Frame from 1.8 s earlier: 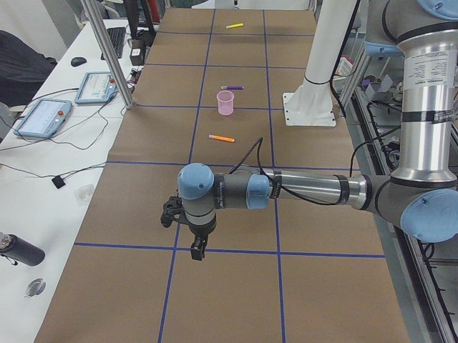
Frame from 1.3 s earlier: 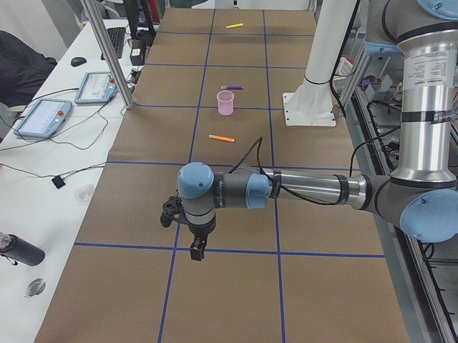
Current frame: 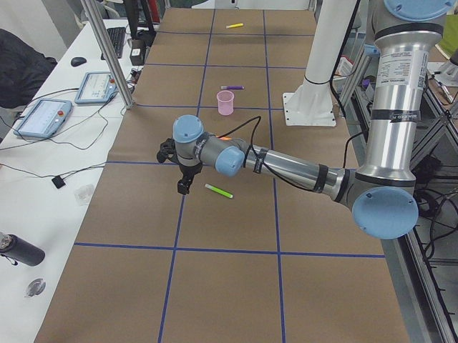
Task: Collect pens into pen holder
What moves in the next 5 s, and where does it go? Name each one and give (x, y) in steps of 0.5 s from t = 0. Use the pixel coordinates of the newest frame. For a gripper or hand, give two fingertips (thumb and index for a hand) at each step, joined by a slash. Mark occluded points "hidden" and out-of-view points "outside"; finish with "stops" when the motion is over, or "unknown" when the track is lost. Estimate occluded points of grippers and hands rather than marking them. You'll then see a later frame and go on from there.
green pen: (219, 191) (219, 191) (219, 191) (219, 191) (219, 191) (219, 191) (219, 191) (220, 190) (219, 184) (212, 158) (198, 118)
robot's left gripper: (186, 193)/(197, 174) (198, 186)/(204, 168) (207, 191)/(213, 175) (209, 192)/(214, 179) (210, 192)/(214, 181) (211, 192)/(215, 182) (212, 193)/(216, 183) (213, 192)/(216, 186) (215, 187)/(216, 184) (206, 160)/(208, 157) (183, 114)/(185, 111)

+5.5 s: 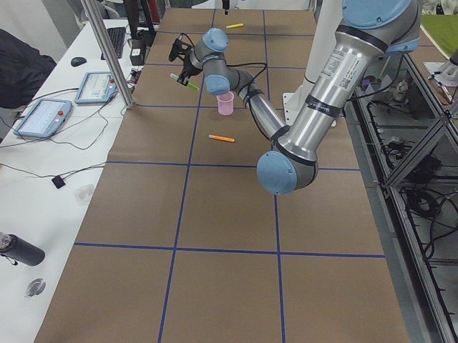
green pen: (185, 81) (187, 81) (190, 80) (192, 80) (192, 81) (198, 80) (205, 78) (213, 77) (217, 83) (222, 89) (225, 94)
yellow pen: (235, 26) (235, 26) (235, 26) (235, 26) (235, 26) (230, 24) (224, 22) (218, 19) (215, 17) (212, 15) (210, 14)
robot's left gripper: (179, 83)/(180, 80) (183, 79)/(184, 76) (186, 79)/(187, 76) (187, 80)/(188, 77) (187, 81)/(188, 78) (187, 81)/(188, 78) (188, 80)/(190, 78) (207, 76)/(208, 74) (216, 85)/(218, 82) (218, 89)/(219, 87) (220, 90)/(223, 85)
robot's right gripper: (226, 15)/(224, 10) (229, 25)/(225, 19) (231, 27)/(227, 22) (231, 29)/(228, 26) (231, 30)/(229, 27) (230, 29)/(229, 28) (223, 27)/(222, 27) (213, 21)/(212, 20) (209, 16)/(208, 15) (207, 14)/(206, 13) (204, 12)/(203, 12)

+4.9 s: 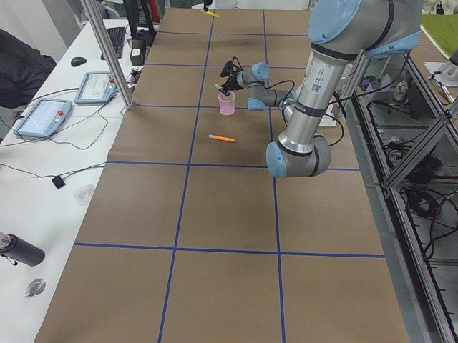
orange pen: (222, 139) (222, 139) (222, 139) (222, 139) (222, 139) (222, 139) (222, 139) (222, 139) (222, 139) (218, 131) (211, 119)
yellow pen: (210, 13) (206, 18) (202, 24) (203, 34) (209, 49) (216, 65) (220, 75) (220, 77) (220, 77) hidden hidden
green-handled stick: hidden hidden hidden (13, 47) (34, 44) (56, 42) (69, 41) (70, 44) (70, 45) hidden hidden
human hand on the right: outside outside outside (10, 53)/(14, 55) (26, 53)/(31, 54) (42, 52)/(47, 53) (52, 54)/(57, 54) (52, 59)/(57, 58) (52, 61)/(58, 60) (51, 64)/(57, 63) (50, 66)/(56, 66)
robot's left gripper: (220, 90)/(222, 87) (220, 85)/(227, 72) (209, 95)/(214, 80) (208, 113)/(210, 98) (211, 128)/(215, 115) (215, 134)/(219, 122) (214, 138)/(219, 126) (215, 140)/(218, 130) (215, 140)/(218, 134) (216, 140)/(218, 136) (212, 130)/(213, 127)
robot's right gripper: (205, 13)/(204, 12) (198, 10)/(197, 9) (192, 14)/(191, 14) (198, 34)/(197, 34) (211, 55)/(210, 55) (217, 66)/(215, 65) (215, 71)/(214, 71) stops

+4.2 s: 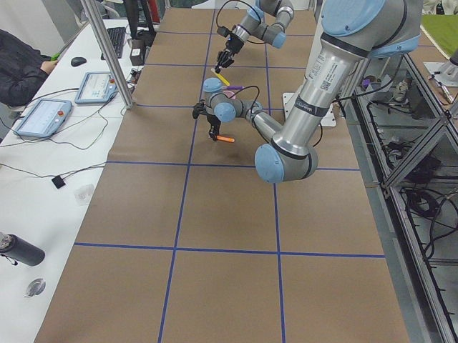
orange pen: (222, 139) (215, 126) (208, 114) (202, 103) (199, 101) (197, 99) (201, 93) (206, 88) (211, 82) (215, 85) (220, 90)
robot's left gripper: (215, 140)/(218, 135) (216, 139)/(217, 136) (207, 120)/(208, 118) (194, 104)/(194, 101) (192, 102)/(192, 99) (190, 100)/(191, 97) (179, 90)/(180, 87) (194, 86)/(196, 83) (205, 80)/(206, 77) (208, 83)/(209, 80) (213, 88)/(214, 85)
robot's right gripper: (216, 73)/(214, 72) (216, 73)/(214, 72) (214, 72)/(213, 71) (216, 78)/(215, 76) (218, 83)/(217, 81) (220, 85)/(217, 81) (221, 77)/(218, 72) (219, 66)/(220, 59) (220, 72)/(223, 64) (222, 75)/(224, 67) (222, 76)/(224, 68)

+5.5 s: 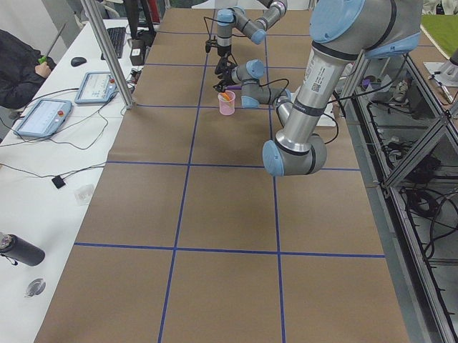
green-handled stick: (54, 41) (25, 30) (13, 26) (12, 26) (11, 26) (18, 25) (20, 21) (19, 22) (19, 24) stops
human hand on the right: (41, 65)/(47, 63) (25, 58)/(30, 51) (18, 56)/(23, 46) (18, 56)/(22, 46) (17, 56)/(22, 47) (21, 55)/(26, 48) (24, 54)/(30, 50) (28, 55)/(34, 52) (31, 57)/(38, 54) stops
human hand on the left: outside outside outside outside (49, 58)/(54, 60) (26, 32)/(30, 31) (18, 22)/(21, 20) (18, 24)/(21, 22) (17, 25)/(21, 23) stops
robot's left gripper: (215, 87)/(218, 78) (209, 81)/(216, 66) (193, 89)/(200, 73) (188, 92)/(195, 76) (187, 93)/(194, 77) (187, 93)/(193, 77) (187, 94)/(193, 78) (186, 94)/(193, 78) (185, 94)/(192, 78) (176, 106)/(182, 90) (154, 154)/(168, 140)
robot's right gripper: (223, 78)/(225, 69) (225, 85)/(226, 76) (224, 88)/(226, 80) (225, 89)/(226, 83) (226, 90)/(227, 85) (226, 89)/(227, 86) (227, 89)/(227, 87) (227, 90)/(227, 87) (227, 89)/(227, 87) (219, 79)/(219, 78) (207, 67)/(207, 66)

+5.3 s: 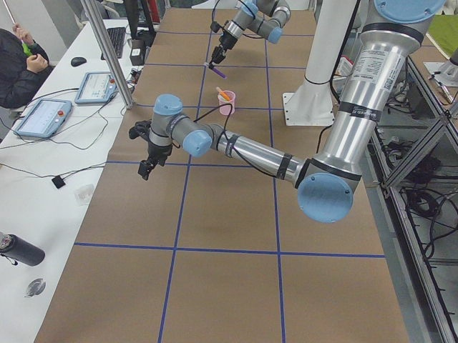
purple pen: (215, 70) (217, 75) (219, 81) (221, 86) (223, 92) (224, 96) stops
green-handled stick: (15, 25) (17, 28) (18, 31) (18, 32) (14, 27) (11, 25) (15, 32) (17, 36) (19, 40) stops
human hand on the right: (33, 57)/(40, 55) outside outside outside outside (21, 48)/(28, 45) (27, 48)/(34, 46) (30, 51)/(37, 50) (32, 55)/(40, 54) (34, 57)/(41, 55) (35, 58)/(41, 55)
human hand on the left: (14, 28)/(18, 26) (14, 28)/(18, 26) (14, 28)/(18, 27) (14, 28)/(18, 28) (13, 30)/(17, 30) (12, 31)/(16, 32) (12, 32)/(17, 35) (12, 33)/(18, 37) (13, 34)/(19, 40) stops
robot's left gripper: (146, 179)/(161, 166) (146, 206)/(160, 193) (147, 214)/(161, 200) (148, 220)/(162, 205) (148, 221)/(162, 206) (148, 221)/(162, 206) (149, 221)/(162, 206) (149, 222)/(162, 207) (149, 221)/(162, 207) (150, 229)/(165, 211) (176, 251)/(188, 229)
robot's right gripper: (209, 69)/(209, 68) (217, 76)/(216, 75) (217, 82)/(216, 81) (216, 84)/(215, 83) (217, 89)/(216, 87) (219, 91)/(217, 87) (226, 80)/(221, 71) (219, 61)/(219, 51) (209, 50)/(210, 39) (206, 30)/(207, 20) (213, 14)/(214, 6)

